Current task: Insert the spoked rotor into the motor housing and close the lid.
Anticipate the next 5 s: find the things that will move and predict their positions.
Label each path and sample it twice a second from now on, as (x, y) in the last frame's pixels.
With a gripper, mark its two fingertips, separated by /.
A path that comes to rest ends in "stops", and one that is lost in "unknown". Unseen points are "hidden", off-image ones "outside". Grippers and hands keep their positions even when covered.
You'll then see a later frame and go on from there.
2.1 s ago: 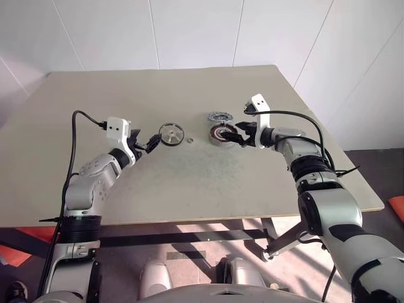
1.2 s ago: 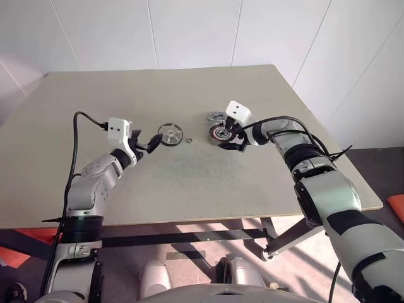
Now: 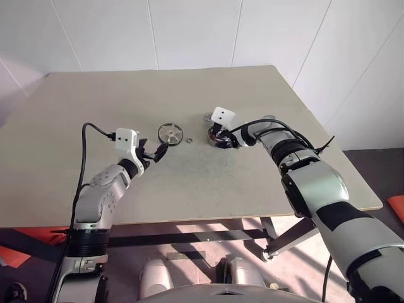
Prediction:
round motor housing with copper coils: (222, 136) (220, 138) (218, 142) (217, 146) (218, 154) (218, 160) stops
round silver motor lid: (217, 117) (213, 121) (209, 125) (207, 129) (206, 135) (205, 140) hidden hidden hidden hidden hidden
right gripper: (215, 145)/(213, 129) (215, 148)/(213, 132) (214, 151)/(213, 135) (214, 155)/(215, 140) (216, 164)/(217, 148) (215, 171)/(219, 155) (195, 165)/(200, 150) (178, 156)/(185, 144) (181, 151)/(190, 141) (185, 146)/(195, 137) (181, 139)/(191, 130)

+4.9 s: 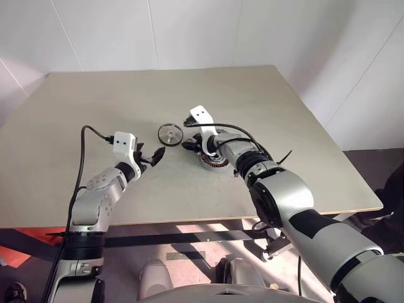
spoked metal rotor: (170, 134) (171, 134) (173, 133) (174, 133) (170, 131) (163, 129) stops
left gripper: (144, 143)/(165, 147) (160, 131)/(181, 138) (180, 134)/(200, 140) (189, 134)/(208, 140) (182, 133)/(201, 138) (189, 131)/(209, 136) (192, 134)/(210, 139) (192, 138)/(206, 142) (193, 139)/(203, 142) (193, 138)/(198, 141) (193, 133)/(197, 135)
right gripper: (181, 145)/(192, 136) (178, 114)/(189, 107) (199, 88)/(211, 81) (208, 77)/(222, 70) (210, 80)/(223, 73) (206, 80)/(219, 73) (209, 78)/(221, 71) (210, 78)/(223, 71) (212, 77)/(225, 70) (213, 75)/(227, 69) (215, 74)/(229, 68)

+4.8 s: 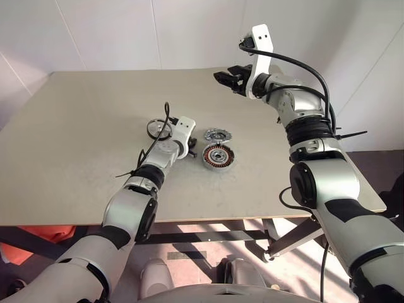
left gripper: (193, 138)/(196, 140) (193, 126)/(199, 128) (212, 147)/(216, 150) (220, 149)/(224, 153) (225, 149)/(232, 157) (207, 129)/(218, 137) (171, 126)/(184, 131) (147, 137)/(160, 140) (148, 139)/(161, 142) (151, 142)/(164, 145) (153, 145)/(167, 147)
right gripper: (213, 74)/(227, 68) (217, 74)/(230, 67) (237, 96)/(251, 90) (239, 97)/(253, 92) (240, 98)/(254, 93) (232, 108)/(245, 103) (221, 131)/(232, 127) (218, 150)/(225, 146) (219, 155)/(224, 150) (217, 155)/(222, 151) (217, 155)/(222, 152)

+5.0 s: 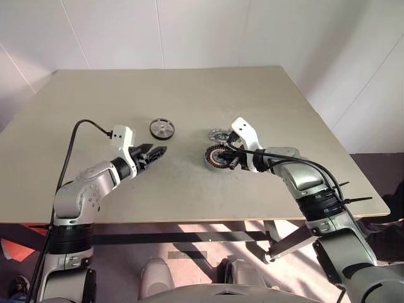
spoked metal rotor: (162, 129) (162, 129) (162, 129) (162, 128) (163, 127) (168, 125) (199, 135) (222, 151) (227, 154) (228, 155) (225, 154)
left gripper: (153, 145)/(167, 147) (152, 143)/(164, 145) (155, 135)/(164, 137) (161, 128)/(168, 130) (161, 124)/(166, 127) (161, 121)/(163, 124) (188, 130)/(190, 135) (215, 144)/(217, 149) (206, 139)/(208, 142) (189, 129)/(190, 131) (169, 126)/(170, 128)
right gripper: (217, 155)/(222, 152) (209, 138)/(213, 135) (206, 131)/(210, 129) (212, 130)/(216, 128) (216, 129)/(220, 127) (217, 128)/(221, 126) (252, 121)/(256, 119) (262, 122)/(266, 120) (258, 123)/(261, 121) (251, 124)/(254, 122) (230, 141)/(234, 139)

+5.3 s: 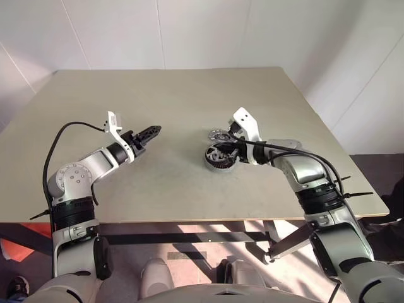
round motor housing with copper coils: (220, 158) (222, 158) (220, 158) (219, 158) (216, 158) (213, 154) (210, 146) (184, 144) (173, 156) (170, 161) (172, 161)
round silver motor lid: (222, 136) (223, 136) (221, 136) (220, 136) (218, 136) (215, 135) hidden hidden (207, 155) (202, 161) (203, 161)
spoked metal rotor: (220, 154) (222, 156) (220, 156) (219, 155) (216, 155) (213, 152) (209, 143) (185, 140) (173, 153) (170, 158) (172, 158)
left gripper: (159, 126)/(161, 128) (159, 128)/(161, 130) (162, 132)/(164, 134) (164, 137)/(166, 139) (161, 139)/(163, 141) (158, 138)/(159, 140) (156, 140)/(158, 142) (139, 143)/(141, 145) (131, 146)/(134, 148) (138, 143)/(140, 145) (175, 136)/(177, 138)
right gripper: (216, 147)/(220, 145) (220, 139)/(224, 137) (227, 141)/(229, 137) (232, 151)/(232, 145) (233, 159)/(231, 149) (225, 162)/(224, 146) (212, 155)/(217, 138) (182, 153)/(192, 140) (169, 162)/(179, 150) (167, 155)/(175, 145) (232, 158)/(242, 150)

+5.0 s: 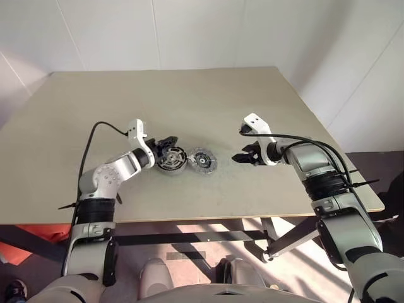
round silver motor lid: (203, 161) (204, 161) (205, 162) (205, 163) (204, 163) (204, 162) (203, 160) (199, 149) (183, 145) (171, 159) (176, 156)
left gripper: (175, 136)/(177, 138) (177, 145)/(180, 148) (176, 148)/(178, 151) (176, 149)/(178, 151) (175, 149)/(177, 152) (173, 150)/(175, 152) (172, 150)/(174, 153) (171, 151)/(174, 154) (164, 147)/(167, 150) (135, 140)/(138, 142) (147, 143)/(150, 146)
right gripper: (232, 158)/(242, 150) (218, 158)/(222, 157) (217, 159)/(223, 164) (207, 155)/(216, 166) (202, 154)/(211, 166) (204, 159)/(212, 170) (205, 159)/(212, 172) (198, 142)/(207, 157) (179, 129)/(187, 140) (171, 135)/(180, 140) (174, 135)/(185, 128)

